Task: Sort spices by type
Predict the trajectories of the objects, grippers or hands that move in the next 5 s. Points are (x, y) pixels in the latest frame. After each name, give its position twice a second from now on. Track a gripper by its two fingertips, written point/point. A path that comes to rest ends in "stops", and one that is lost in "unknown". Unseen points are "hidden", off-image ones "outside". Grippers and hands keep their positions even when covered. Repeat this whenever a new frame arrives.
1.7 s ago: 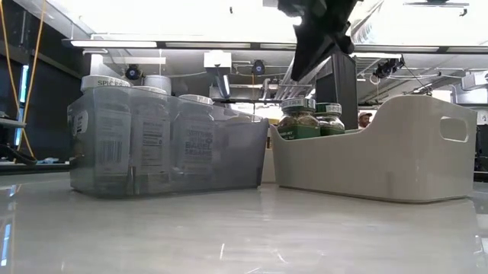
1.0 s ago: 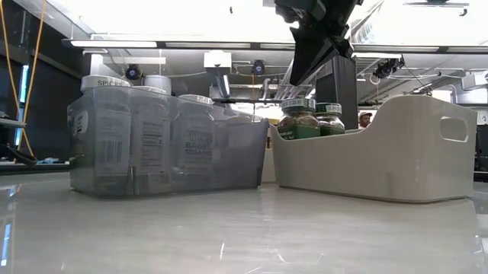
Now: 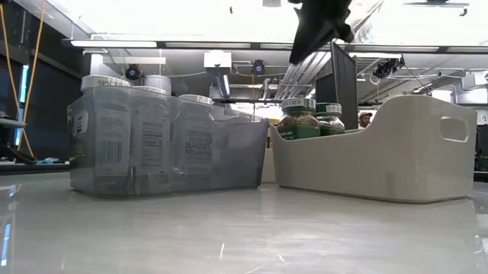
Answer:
white-lidded spice jar with nutrition label: hidden (155, 15) (230, 6) (255, 27) (236, 70) (217, 113) (209, 132) (210, 134) stops
robot's left gripper: outside (110, 15)/outside outside (239, 23)/(221, 19) (223, 62)/(199, 58) (217, 100)/(192, 98) (224, 109)/(186, 106) (211, 27)/(182, 9) outside outside outside
robot's right gripper: (292, 64)/(292, 64) (307, 15)/(307, 15) outside (349, 15)/(349, 15) (348, 15)/(348, 15) (348, 15)/(348, 15) (348, 15)/(348, 15) (346, 17)/(346, 17) (341, 12)/(341, 12) (342, 12)/(342, 12) (345, 15)/(345, 15)

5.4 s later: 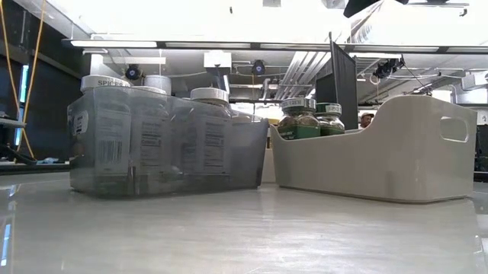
green-lidded herb jar: hidden hidden hidden hidden hidden hidden hidden (343, 6) (331, 57) (321, 96) (316, 101)
robot's left gripper: outside outside outside outside outside outside outside outside (322, 76)/(312, 77) (312, 94)/(303, 97) (313, 95)/(304, 98)
robot's right gripper: (345, 15)/(345, 15) (345, 15)/(345, 15) (347, 16)/(347, 16) (350, 14)/(350, 14) (345, 7)/(345, 7) (343, 3)/(343, 3) outside outside (327, 3)/(327, 3) outside (360, 65)/(360, 65)

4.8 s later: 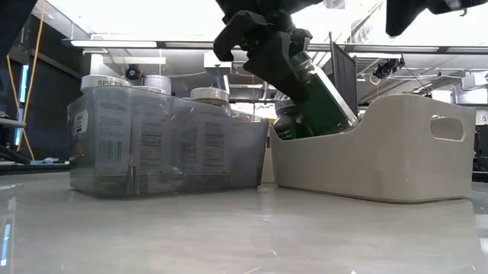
green-lidded herb jar: (319, 98) (311, 106) (314, 104) (314, 105) (314, 114) (313, 126) (313, 138) stops
robot's left gripper: (313, 94)/(304, 98) (302, 102)/(290, 106) (305, 101)/(293, 104) (309, 100)/(299, 102) (317, 94)/(304, 93) (300, 60)/(287, 56) (215, 2)/outside (165, 4)/(165, 2) (144, 25)/(144, 25) (141, 36)/(141, 36) (141, 38)/(141, 38)
robot's right gripper: (392, 35)/(392, 35) (390, 31)/(390, 31) (354, 75)/(354, 75) (327, 96)/(327, 96) (332, 121)/(332, 121) (342, 93)/(342, 93) (356, 63)/(356, 63) (363, 31)/(363, 31) (360, 32)/(360, 32) (370, 27)/(370, 27) (366, 38)/(366, 38)

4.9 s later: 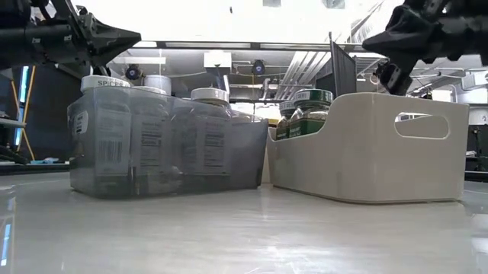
robot's left gripper: (141, 38)/(141, 38) (141, 38)/(141, 38) (142, 40)/(142, 40) (142, 41)/(142, 41) (139, 42)/(139, 42) (126, 46)/(126, 46) (125, 68)/(125, 68) stops
robot's right gripper: (363, 43)/(363, 43) (373, 47)/(373, 47) (365, 105)/(365, 105) (381, 61)/(381, 61) (380, 66)/(380, 66) (381, 70)/(381, 70) stops

